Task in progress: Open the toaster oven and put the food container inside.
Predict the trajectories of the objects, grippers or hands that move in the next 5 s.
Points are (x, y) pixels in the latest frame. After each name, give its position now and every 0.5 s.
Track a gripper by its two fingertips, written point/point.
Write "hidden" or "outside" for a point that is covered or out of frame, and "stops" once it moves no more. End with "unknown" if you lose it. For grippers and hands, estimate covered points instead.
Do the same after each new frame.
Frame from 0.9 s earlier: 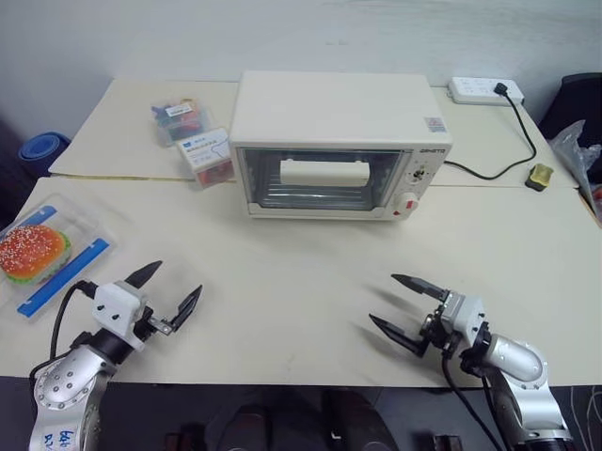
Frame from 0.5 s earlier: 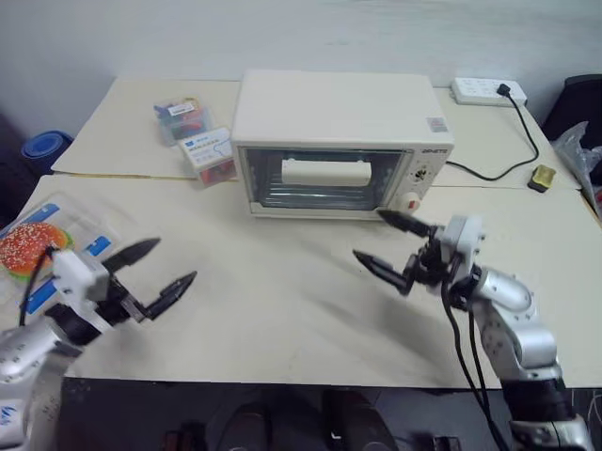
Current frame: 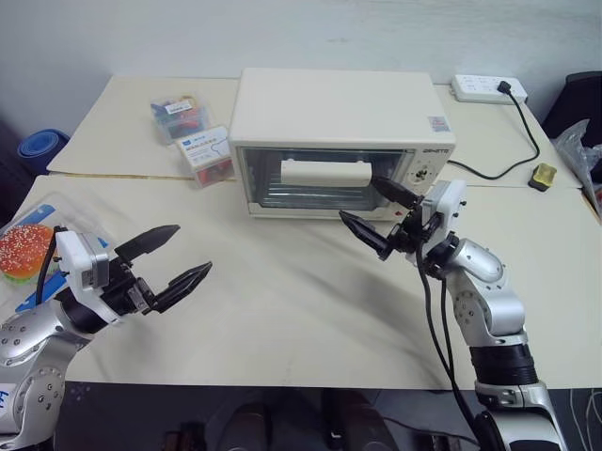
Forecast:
glass toaster oven door with white handle: (323, 182) (325, 225) (325, 232) (312, 254) (316, 254) (320, 254) (311, 255) (308, 255) (322, 256) (317, 254) (314, 252)
clear food container with blue clips and burger: (39, 255) (39, 255) (39, 255) (39, 255) (41, 252) (43, 250) (28, 259) (27, 280) (116, 217) (233, 218) (304, 223)
left gripper: (180, 226)/(212, 262) (189, 194)/(214, 218) (260, 211)/(261, 214) (265, 251)/(266, 254) outside outside outside outside (57, 226)/(58, 231) (176, 219)/(177, 223) (259, 209)/(260, 213)
right gripper: (370, 179)/(339, 211) (362, 245)/(339, 289) (368, 251)/(349, 296) (456, 248)/(421, 284) (411, 236)/(385, 281) (365, 224)/(349, 279) (340, 226)/(328, 287) (344, 220)/(329, 276) (383, 236)/(364, 284) (399, 251)/(376, 297) (411, 250)/(384, 294)

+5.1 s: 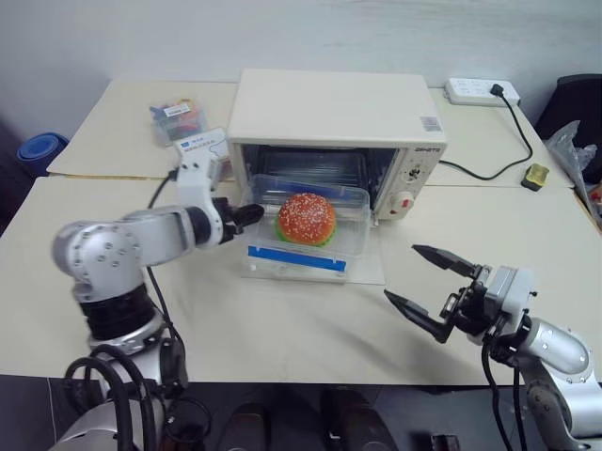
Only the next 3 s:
clear food container with blue clips and burger: (304, 225) (308, 224) (316, 207) (323, 177) (324, 172) (322, 168) (314, 168)
left gripper: (262, 208)/(263, 211) (210, 245)/(217, 251) (263, 234)/(265, 237) (254, 205)/(256, 209) (225, 220)/(226, 223) (204, 244)/(210, 262) (214, 250)/(227, 299)
right gripper: (412, 246)/(384, 290) (358, 270)/(352, 295) (326, 246)/(326, 250) (324, 208)/(323, 211) (321, 199)/(320, 203) (359, 227)/(358, 231) (393, 272)/(392, 275)

